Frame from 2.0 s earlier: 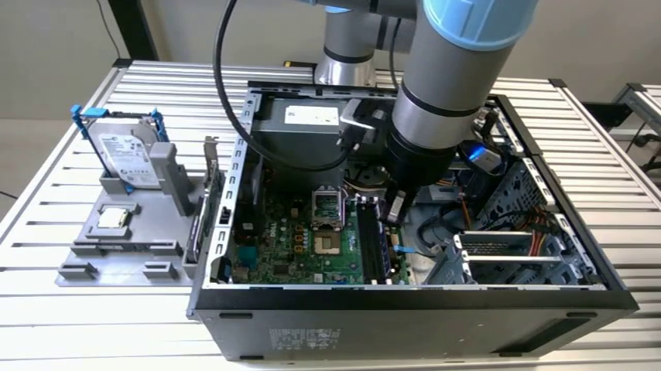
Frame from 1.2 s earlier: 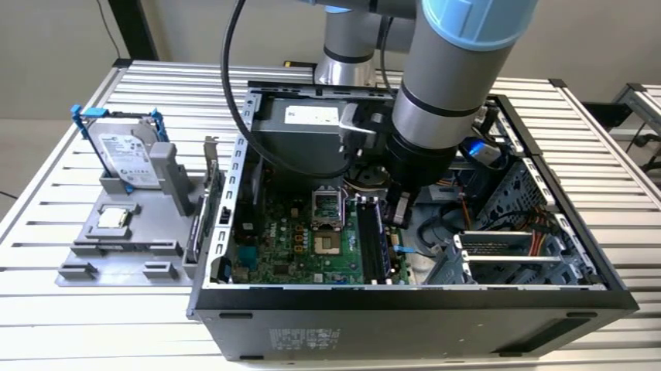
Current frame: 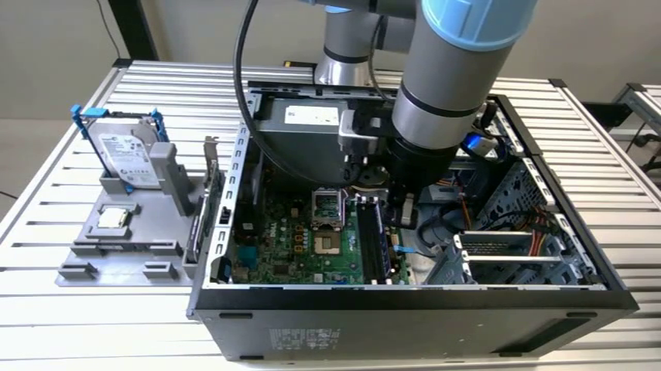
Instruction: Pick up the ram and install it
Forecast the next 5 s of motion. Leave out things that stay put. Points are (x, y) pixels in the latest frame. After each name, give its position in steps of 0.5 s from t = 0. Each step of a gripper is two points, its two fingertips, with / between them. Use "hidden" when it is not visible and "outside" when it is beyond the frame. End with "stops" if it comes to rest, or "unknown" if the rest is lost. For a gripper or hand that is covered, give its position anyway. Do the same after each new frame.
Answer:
gripper: (391, 221)/(391, 221) (390, 221)/(390, 221) (390, 221)/(390, 221) (389, 221)/(389, 221) (389, 222)/(389, 222) (388, 224)/(388, 224) (387, 226)/(387, 226) (386, 229)/(386, 229) stops

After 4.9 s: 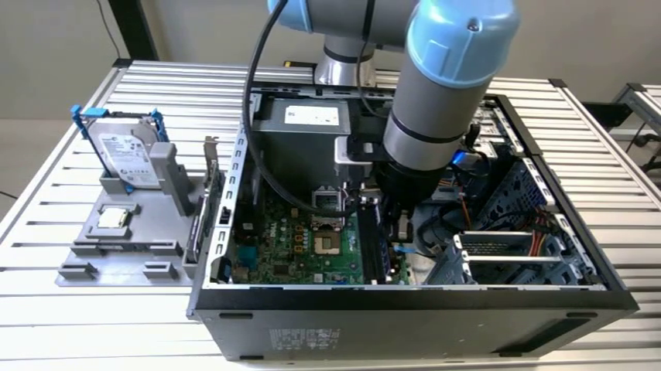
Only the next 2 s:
gripper: (385, 234)/(385, 234) (387, 226)/(387, 226) (389, 221)/(389, 221) (391, 216)/(391, 216) (391, 215)/(391, 215)

